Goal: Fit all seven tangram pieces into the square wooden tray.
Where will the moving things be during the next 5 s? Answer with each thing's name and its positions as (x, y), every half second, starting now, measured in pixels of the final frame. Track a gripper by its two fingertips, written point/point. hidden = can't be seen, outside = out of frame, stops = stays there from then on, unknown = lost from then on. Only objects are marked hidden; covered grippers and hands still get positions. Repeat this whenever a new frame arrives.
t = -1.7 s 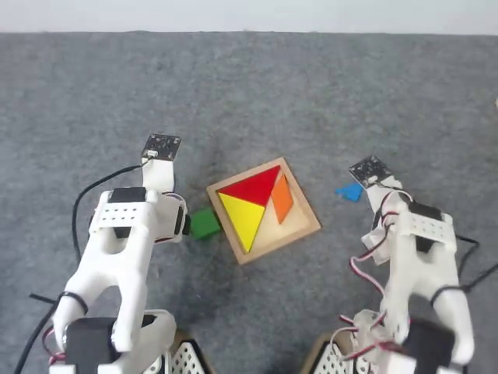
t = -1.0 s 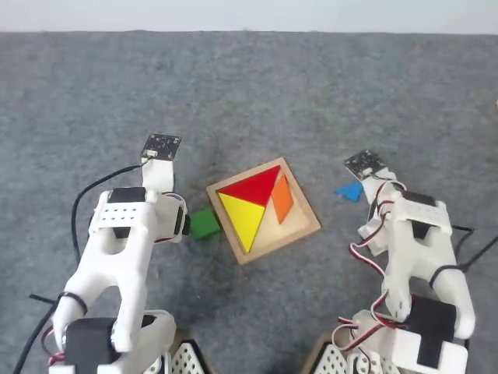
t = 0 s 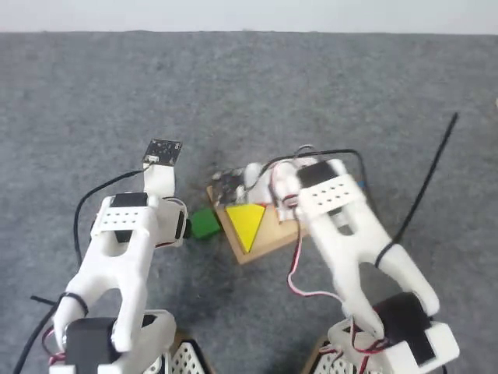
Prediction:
right gripper: (285, 212)/(288, 196) (263, 211)/(263, 195) (253, 210)/(252, 194) (251, 208)/(251, 192) (254, 209)/(254, 189) (257, 196)/(262, 175) (246, 192)/(255, 177) (240, 199)/(250, 188) (243, 205)/(252, 195) (247, 215)/(256, 205) (257, 222)/(266, 212)

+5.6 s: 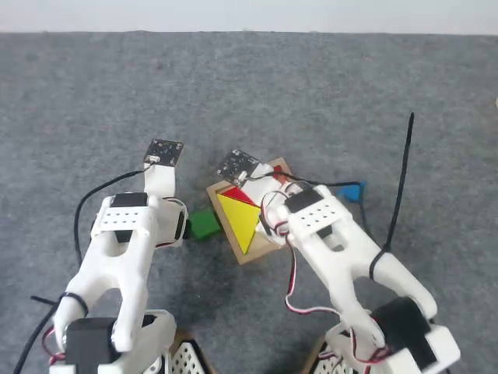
left gripper: (186, 231)/(174, 229) (186, 231)/(174, 229) (186, 231)/(174, 229) (186, 231)/(174, 229) (186, 231)/(174, 229) (186, 231)/(174, 229) (186, 231)/(174, 229) (187, 232)/(174, 231) (199, 225)/(181, 221) (212, 217)/(188, 212) (211, 225)/(191, 208)
right gripper: (269, 230)/(278, 220) (265, 233)/(273, 223) (272, 217)/(281, 207) (275, 209)/(284, 199) (278, 202)/(287, 193) (282, 202)/(291, 193) (297, 210)/(306, 202) (341, 239)/(352, 235) (349, 238)/(361, 236) (357, 238)/(369, 236) (359, 238)/(371, 237)

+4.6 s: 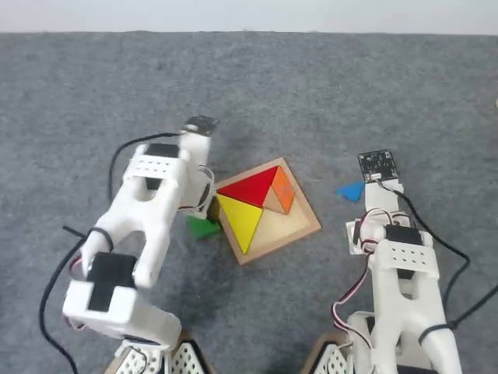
green square: (204, 224) (204, 224) (204, 224) (205, 224) (229, 213) hidden (271, 219) (271, 224) stops
left gripper: (215, 216)/(189, 210) (210, 228)/(192, 208) (207, 242)/(195, 211) (207, 240)/(198, 213) (230, 228)/(222, 202) (273, 231)/(259, 208) (280, 235)/(266, 209) (289, 233)/(263, 209) (291, 235)/(264, 210) (293, 233)/(267, 210) (301, 223)/(277, 207)

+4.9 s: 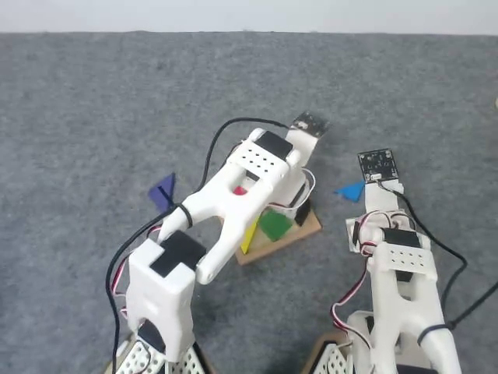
left gripper: (300, 223)/(276, 206) (301, 226)/(281, 211) (303, 221)/(285, 208) (299, 228)/(284, 216) (292, 241)/(278, 230) (289, 230)/(277, 220) (284, 219)/(271, 210) (263, 199)/(250, 192) (238, 187)/(223, 182) (205, 186)/(190, 184) (173, 185)/(157, 187)
right gripper: (359, 236)/(371, 235) (359, 236)/(371, 235) (359, 236)/(371, 235) (359, 236)/(371, 235) (359, 236)/(371, 235) (359, 236)/(371, 235) (358, 236)/(371, 234) (357, 236)/(369, 234) (356, 227)/(370, 225) (357, 207)/(374, 202) (359, 187)/(377, 180)

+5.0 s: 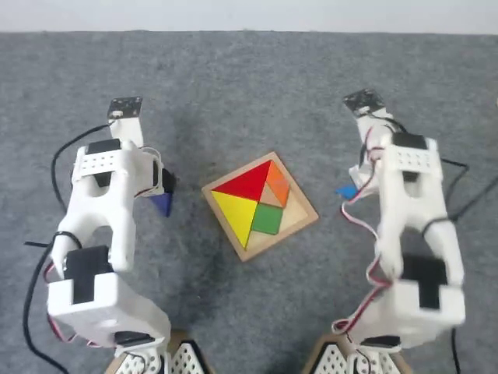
small light blue triangle: (352, 191) (350, 194) (349, 196) (345, 192) (323, 195) (273, 217) (258, 223) hidden hidden (239, 215) (239, 215)
left gripper: (173, 185)/(157, 187) (173, 185)/(157, 187) (173, 185)/(157, 187) (173, 185)/(157, 187) (173, 185)/(157, 187) (173, 185)/(157, 187) (173, 185)/(157, 187) (173, 185)/(157, 187) (173, 185)/(157, 187) (187, 190)/(174, 187) (220, 204)/(209, 197)
right gripper: (359, 187)/(377, 180) (348, 189)/(368, 190) (338, 190)/(359, 200) (335, 187)/(352, 197) (315, 193)/(330, 200) (265, 214)/(281, 216) (247, 221)/(263, 223) (233, 220)/(250, 224) (230, 213)/(250, 217) (262, 216)/(283, 215) (325, 240)/(344, 237)

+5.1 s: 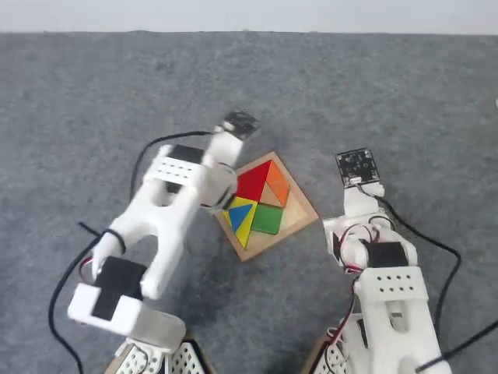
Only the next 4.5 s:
small light blue triangle: (239, 215) (242, 216) (249, 222) (257, 229) (261, 233) (261, 233) (261, 234) (259, 236) stops
left gripper: (227, 206)/(217, 199) (238, 211)/(229, 204) (246, 218)/(237, 211) (253, 225)/(244, 218) (256, 229)/(247, 222) (256, 231)/(246, 223) (258, 235)/(249, 227) (268, 238)/(259, 231) (269, 230)/(260, 222) (221, 198)/(211, 193)

